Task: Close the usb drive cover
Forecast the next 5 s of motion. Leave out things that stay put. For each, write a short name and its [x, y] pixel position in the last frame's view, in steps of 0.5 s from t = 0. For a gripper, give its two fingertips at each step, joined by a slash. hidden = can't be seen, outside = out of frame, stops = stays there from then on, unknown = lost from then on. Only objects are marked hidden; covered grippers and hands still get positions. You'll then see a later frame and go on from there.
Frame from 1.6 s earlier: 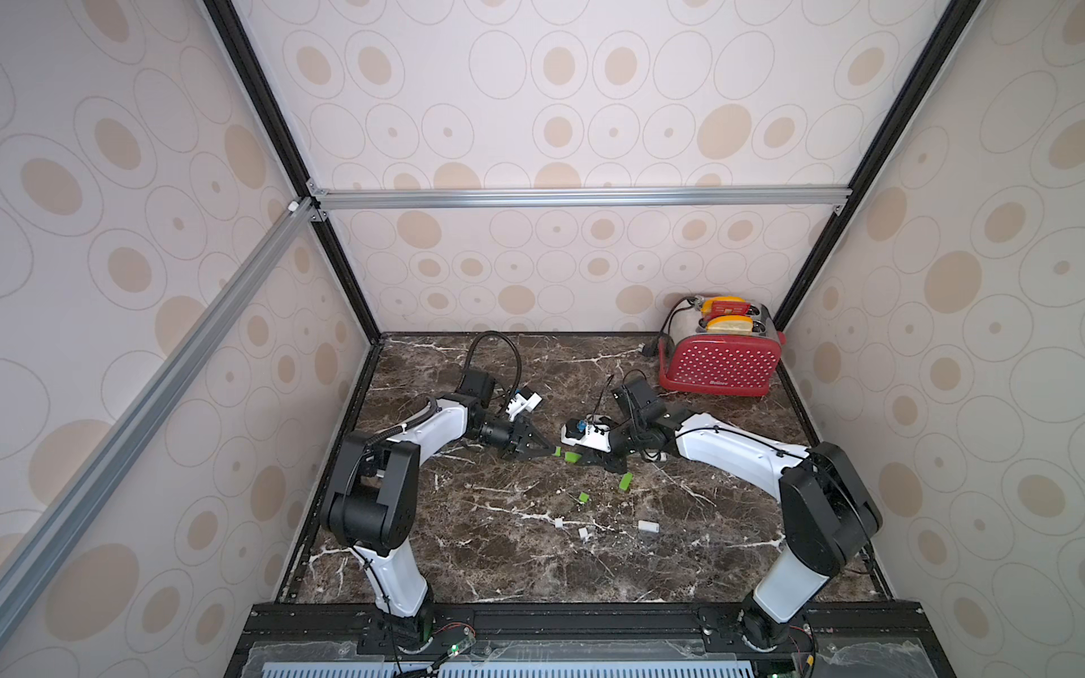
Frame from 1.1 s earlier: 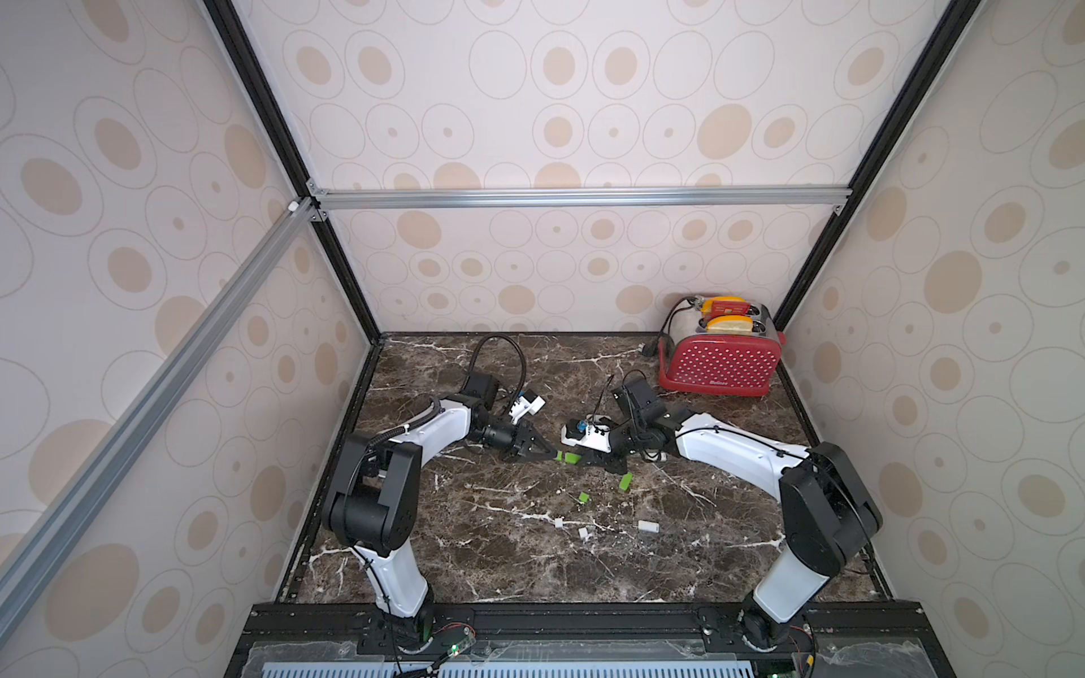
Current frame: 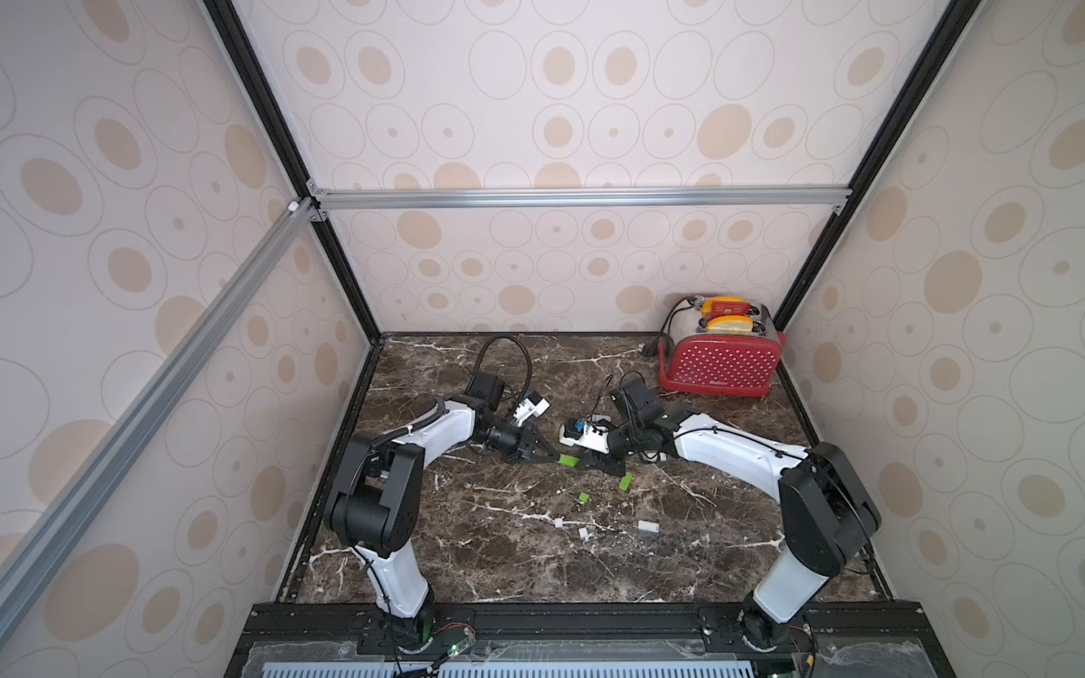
green usb drive: [571, 461] [572, 459] [573, 457] [573, 456] [575, 456] [575, 456] [578, 456] [580, 456] [586, 458] [596, 463] [602, 467]
green usb cap: [563, 459] [564, 458] [565, 456] [567, 454] [567, 453] [563, 455] [558, 468] [553, 481] stops
robot's left gripper: [557, 458]/[558, 457] [557, 457]/[559, 456] [560, 448]/[561, 448] [562, 453]/[563, 452] [567, 454]/[568, 454] [573, 462]/[575, 460] [558, 453]/[570, 442] [558, 453]/[570, 441] [531, 454]/[552, 450] [517, 452]/[532, 472] [534, 464]/[534, 488]
robot's right gripper: [576, 466]/[577, 460] [575, 465]/[576, 459] [574, 459]/[576, 454] [577, 461]/[578, 456] [581, 463]/[583, 457] [577, 462]/[578, 456] [581, 448]/[582, 442] [581, 450]/[582, 443] [594, 465]/[595, 459] [605, 470]/[606, 465] [607, 474]/[610, 465]

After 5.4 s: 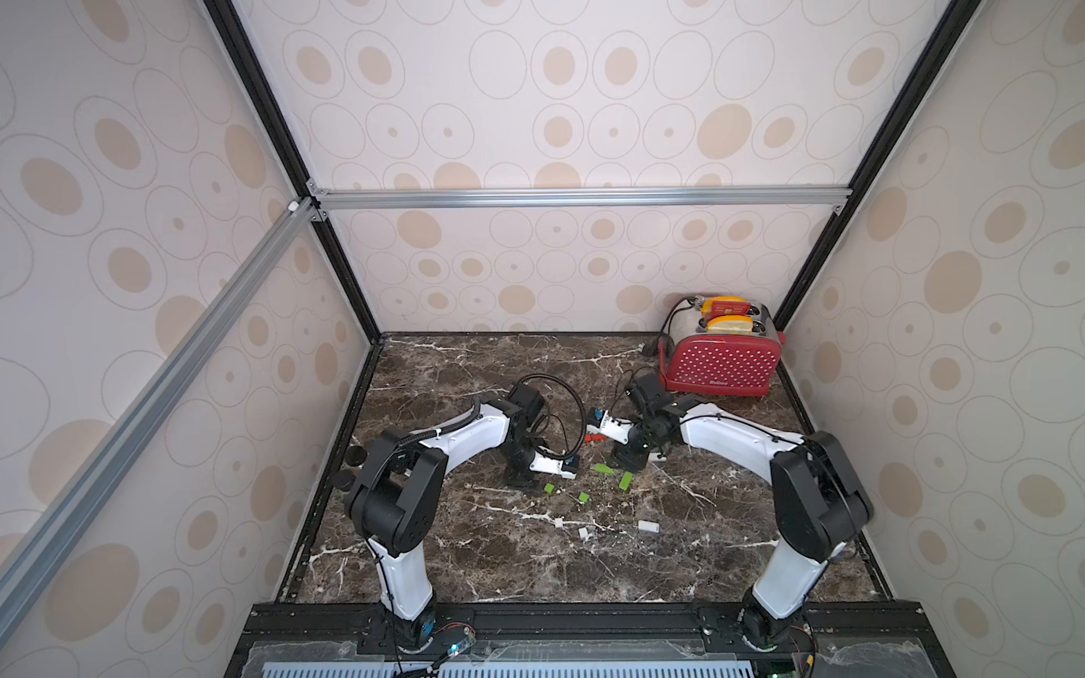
green usb cap: [549, 488] [549, 488] [549, 488] [549, 488] hidden hidden hidden hidden hidden [587, 412] [578, 402]
robot's left gripper: [546, 472]/[541, 494] [551, 477]/[545, 494] [550, 482]/[546, 495] [552, 485]/[549, 492] [555, 475]/[554, 481] [581, 414]/[582, 420] [582, 416]/[583, 422] [584, 414]/[585, 420] [582, 415]/[584, 423] [545, 393]/[559, 411] [551, 401]/[555, 397]
robot's right gripper: [609, 463]/[619, 446] [635, 444]/[655, 433] [638, 445]/[657, 439] [637, 442]/[656, 437] [627, 441]/[639, 443] [600, 424]/[604, 431] [588, 410]/[591, 415] [585, 414]/[587, 417] [584, 417]/[585, 418] [598, 411]/[598, 412] [577, 404]/[577, 406]

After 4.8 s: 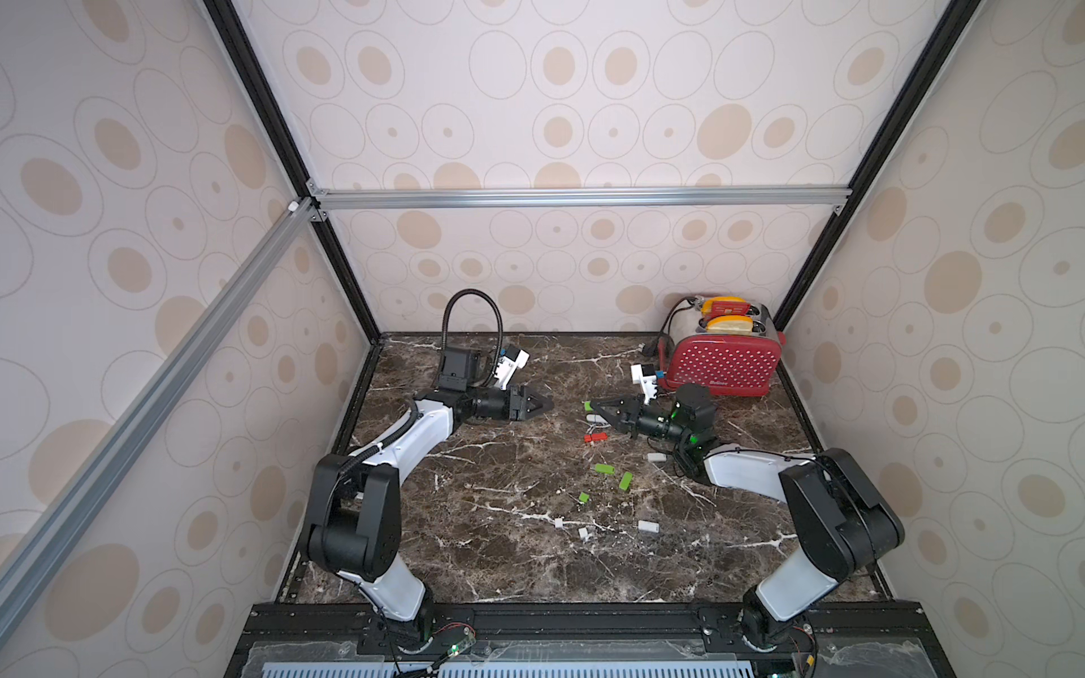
green usb cap: [587, 405] [566, 397] hidden hidden hidden hidden hidden hidden [544, 437] [547, 442] [549, 446]
robot's left gripper: [543, 407]/[552, 405] [556, 397]/[560, 391] [561, 395]/[564, 391] [563, 397]/[566, 393] [563, 396]/[564, 394] [563, 396]/[564, 395] [562, 397]/[563, 396] [542, 419]/[543, 418] [539, 439]/[540, 438] [541, 443]/[541, 442] [544, 449]/[544, 448]
robot's right gripper: [591, 406]/[591, 407] [572, 397]/[572, 398] [570, 392]/[570, 393] [568, 393]/[567, 394] [568, 391]/[568, 392] [568, 392]/[568, 393] [568, 393]/[568, 395] [592, 390]/[602, 396] [609, 472]/[620, 456] [605, 480]/[612, 465] [604, 471]/[606, 467]

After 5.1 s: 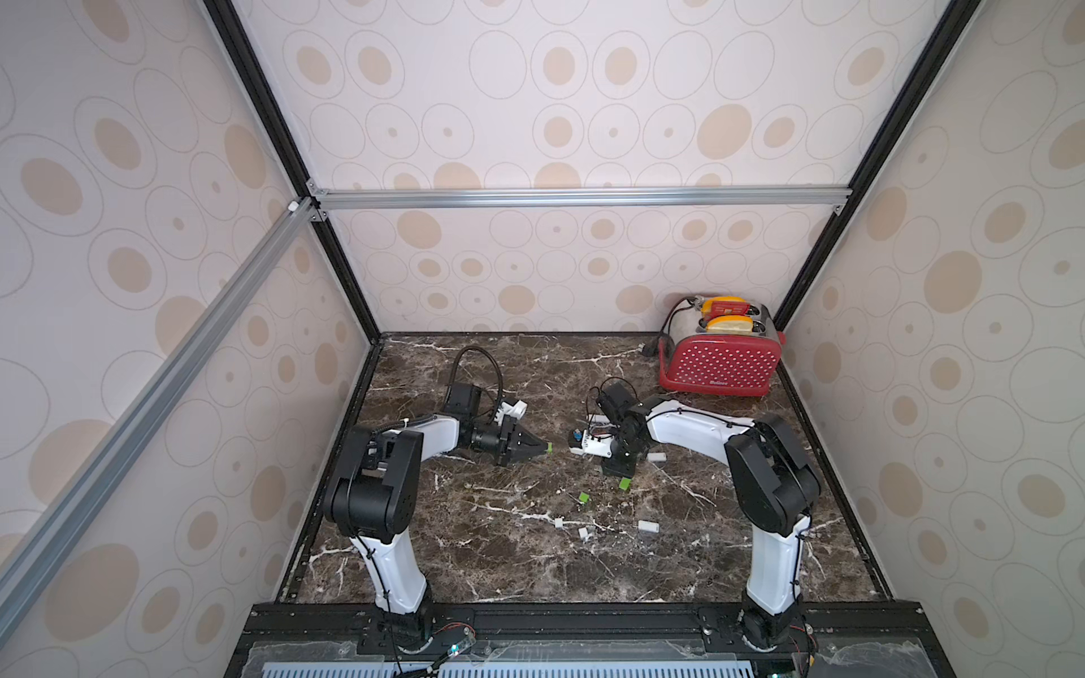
green usb cap: [549, 447] [550, 447] [551, 447] [554, 451] [555, 452] [557, 453] [558, 454] [559, 453] [559, 451] hidden [581, 446]
robot's right gripper: [607, 474]/[608, 469] [590, 452]/[591, 446] [570, 458]/[571, 453] [569, 458]/[570, 452] [568, 460]/[569, 454] [567, 464]/[567, 458] [564, 459]/[565, 453] [562, 455]/[564, 449] [563, 457]/[565, 452] [568, 457]/[569, 452] [593, 452]/[594, 447]

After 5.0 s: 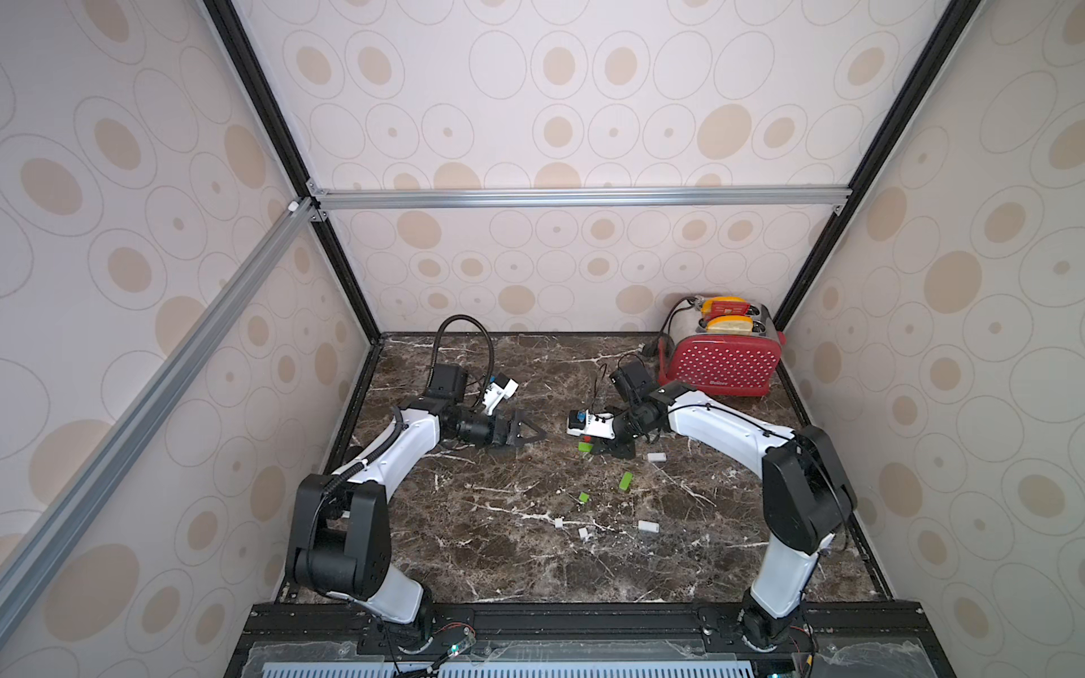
robot's left gripper: [525, 442]/[542, 434] [504, 450]/[529, 456] stops
robot's right gripper: [593, 452]/[594, 447] [601, 465]/[601, 460] [600, 468]/[602, 449] [587, 481]/[599, 457] [568, 494]/[575, 475] [563, 506]/[568, 489] [578, 511]/[583, 496] [590, 517]/[594, 502] [587, 516]/[591, 500] stops

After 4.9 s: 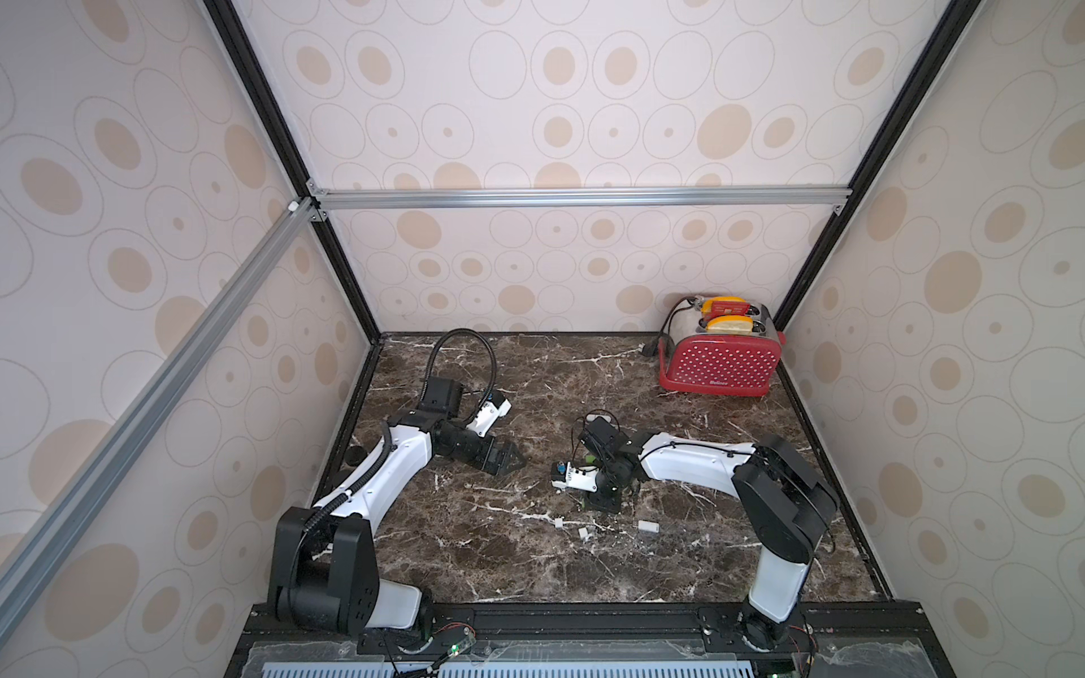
green usb cap: hidden [578, 493] [565, 465] [557, 454] hidden hidden [541, 454] [533, 447] stops
robot's left gripper: [496, 452]/[524, 460] [511, 457]/[533, 455] [534, 455]/[545, 447] [549, 460]/[555, 455] [553, 458]/[556, 454] [554, 456]/[555, 455] [547, 454]/[548, 453] [530, 442]/[531, 441] stops
robot's right gripper: [588, 508]/[591, 500] [583, 495]/[585, 487] [566, 466]/[569, 458] [561, 461]/[564, 453] [559, 461]/[561, 454] [558, 463]/[560, 454] [583, 475]/[586, 451] [622, 481]/[622, 460] [627, 494]/[625, 474] stops

